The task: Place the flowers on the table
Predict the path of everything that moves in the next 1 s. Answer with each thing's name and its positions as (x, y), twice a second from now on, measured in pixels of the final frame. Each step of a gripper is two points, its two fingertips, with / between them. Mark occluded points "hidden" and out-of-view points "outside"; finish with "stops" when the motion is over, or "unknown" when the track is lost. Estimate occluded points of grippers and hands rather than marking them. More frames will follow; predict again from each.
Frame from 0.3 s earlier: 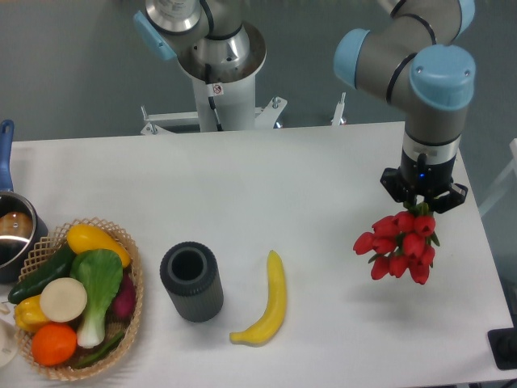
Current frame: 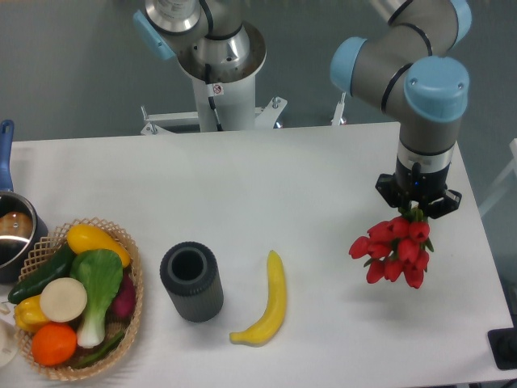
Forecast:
red tulip bouquet: (395, 245) (382, 255) (360, 265)
robot gripper: (408, 212)/(422, 215) (393, 221)/(407, 225) (369, 231)/(393, 238)

